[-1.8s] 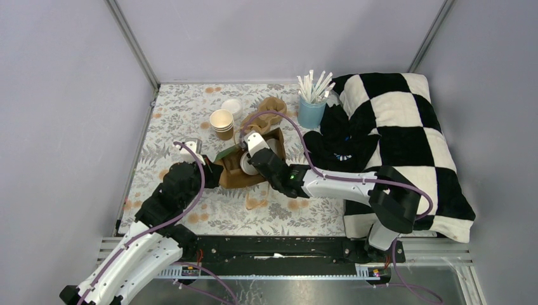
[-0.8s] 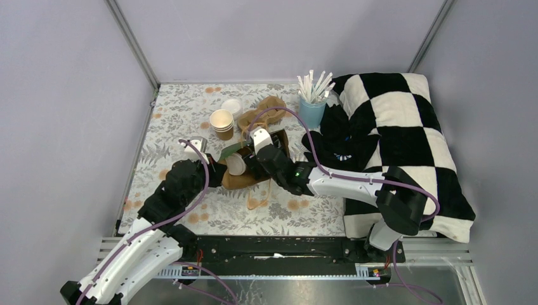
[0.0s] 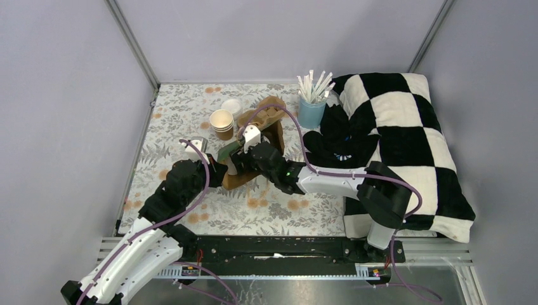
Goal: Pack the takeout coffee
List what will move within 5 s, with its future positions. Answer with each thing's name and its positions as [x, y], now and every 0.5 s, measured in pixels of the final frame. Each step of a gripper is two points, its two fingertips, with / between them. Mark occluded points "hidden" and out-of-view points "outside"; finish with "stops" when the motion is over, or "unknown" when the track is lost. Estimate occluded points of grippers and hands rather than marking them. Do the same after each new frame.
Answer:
robot's right gripper: [233, 159]/[249, 147] [235, 161]/[251, 146] [245, 161]/[265, 145] [236, 164]/[251, 151] [233, 163]/[249, 149] [234, 157]/[238, 154] [240, 156]/[240, 156] [239, 158]/[239, 158] [240, 145]/[246, 142] [244, 157]/[256, 149] [245, 161]/[262, 149]

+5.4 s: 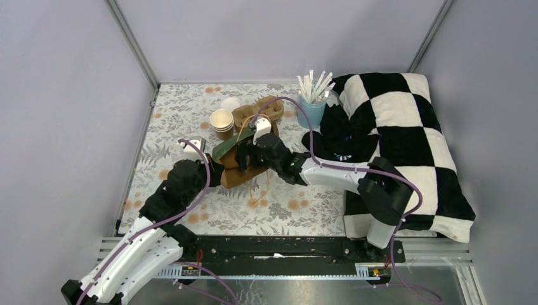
green and brown paper bag: [245, 154] [243, 153] [246, 148] [242, 156] [242, 162] [246, 167] [244, 163] [244, 165] [243, 164] [235, 158] [227, 154]
lidded brown coffee cup: [235, 158] [233, 158] [234, 155] [237, 161] [237, 165] [236, 169] [235, 165] [236, 163] [240, 154] [264, 134] [308, 140]
lidded brown coffee cup: hidden hidden [261, 136] hidden hidden hidden hidden hidden [260, 161] [248, 155] [232, 149]
cardboard cup carrier: hidden hidden hidden hidden hidden hidden hidden hidden hidden [230, 160] [218, 156]
robot's left gripper: [223, 166]/[223, 166] [224, 166]/[224, 166] [222, 158]/[222, 158] [220, 158]/[220, 158] [225, 150]/[225, 150] [222, 154]/[222, 154] [220, 159]/[220, 159] [219, 159]/[219, 159] [217, 157]/[217, 157] [201, 155]/[201, 155] [198, 161]/[198, 161]
robot's right gripper: [236, 157]/[256, 149] [232, 155]/[246, 149] [234, 155]/[239, 152] [243, 158]/[248, 154] [249, 155]/[253, 151] [244, 164]/[247, 159] [241, 167]/[244, 163] [241, 168]/[244, 165] [243, 151]/[247, 147] [273, 119]/[278, 115] [303, 143]/[307, 140]

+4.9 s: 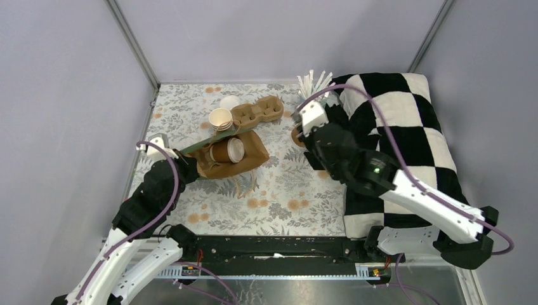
green and brown paper bag: [225, 154] [228, 156] [228, 158] [230, 158] [237, 165] [243, 166] [245, 165] stops
lidded brown coffee cup: [304, 135] [311, 154] [309, 166] [308, 169] hidden hidden [308, 170] stops
lidded brown coffee cup: [228, 151] [235, 150] [235, 152] [239, 152] hidden hidden hidden [246, 158] [246, 157] hidden hidden
cardboard cup carrier: [216, 157] [220, 157] [220, 158] [224, 160] [230, 165] [235, 166] [238, 166] [239, 165] [239, 163] [240, 163] hidden
robot's left gripper: [195, 158]/[195, 158] [198, 166]/[198, 166] [199, 167]/[199, 167] [201, 168]/[201, 168] [208, 171]/[208, 171] [213, 171]/[213, 171] [218, 172]/[218, 172] [222, 174]/[222, 174] stops
robot's right gripper: [308, 129]/[312, 126] [305, 162]/[308, 159] [298, 173]/[308, 164] [283, 172]/[303, 151] [235, 168]/[250, 153] [249, 168]/[258, 162] [249, 162]/[261, 156] [248, 157]/[260, 151] [252, 153]/[253, 152] stops

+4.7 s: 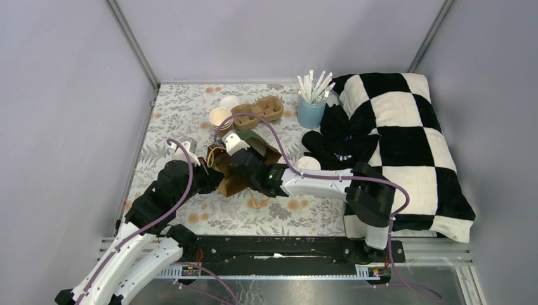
robot's right gripper: [250, 151]/[251, 151] [249, 158]/[249, 157] [255, 156]/[256, 155] [250, 161]/[253, 158] [245, 170]/[262, 154] [254, 158]/[270, 150] [258, 153]/[270, 147] [258, 153]/[262, 150] [254, 160]/[260, 156] [259, 154]/[276, 145] [255, 154]/[273, 144]

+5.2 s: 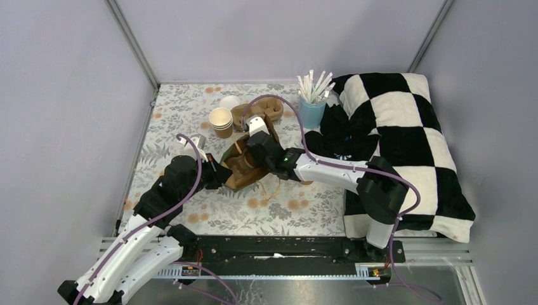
green and brown paper bag: [250, 156] [250, 155] [249, 154] [244, 158] [244, 158] [244, 162] [245, 162] [233, 155] [224, 157] [219, 159] [215, 163]
lidded brown coffee cup: [256, 152] [252, 155] [247, 158] [249, 156] [247, 162] [248, 165] [251, 166] [248, 164] [285, 160] [288, 173] [289, 182]
cardboard cup carrier: [245, 162] [244, 162] [244, 158] [241, 155] [238, 158] [237, 161] [238, 158] [225, 154] [214, 155] [208, 157] [203, 160]
robot's left gripper: [231, 171]/[231, 171] [230, 171]/[230, 171] [229, 167]/[229, 167] [220, 158]/[220, 158] [219, 155]/[219, 155] [222, 162]/[222, 162] [216, 162]/[216, 162] [202, 157]/[202, 157] [189, 162]/[189, 162] [180, 164]/[180, 164] [175, 167]/[175, 167]
robot's right gripper: [257, 151]/[267, 145] [260, 152]/[264, 149] [251, 151]/[255, 147] [260, 146]/[265, 143] [251, 153]/[255, 150] [257, 160]/[261, 158] [260, 161]/[264, 158] [259, 157]/[262, 154] [296, 154]/[299, 150] [286, 178]/[289, 174] [284, 190]/[285, 186]

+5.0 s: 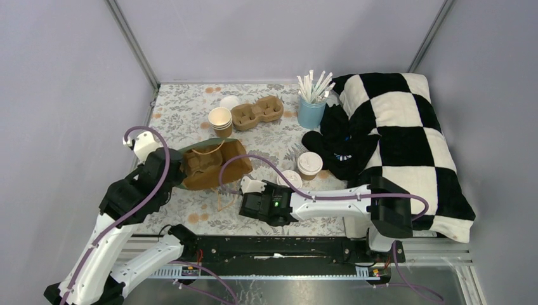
green and brown paper bag: [214, 163] [213, 164] [212, 161] [213, 161] [214, 161] [214, 161] [226, 166] [236, 169] [244, 171] [251, 173] [251, 174]
lidded brown coffee cup: [289, 183] [287, 190] [286, 192] [286, 192] [286, 192] [286, 192] [292, 186] [284, 190] [273, 198] [259, 203] [244, 192]
cardboard cup carrier: [203, 160] [201, 162] [200, 163] [203, 164] [203, 164] [203, 164] [220, 169] [232, 171] [240, 170] [246, 170] [246, 171]
robot's left gripper: [175, 167]/[175, 167] [174, 169]/[174, 169] [178, 171]/[178, 171] [181, 174]/[181, 174] [181, 174]/[181, 174] [181, 174]/[181, 174] [196, 175]/[196, 175] [223, 171]/[223, 171] stops
robot's right gripper: [283, 190]/[285, 186] [270, 207]/[283, 184] [272, 188]/[296, 177] [276, 192]/[299, 181] [276, 194]/[298, 183] [276, 194]/[296, 184] [284, 193]/[301, 180] [310, 179]/[320, 155] [307, 184]/[306, 152] [279, 212]/[272, 182] [271, 188]/[265, 163]

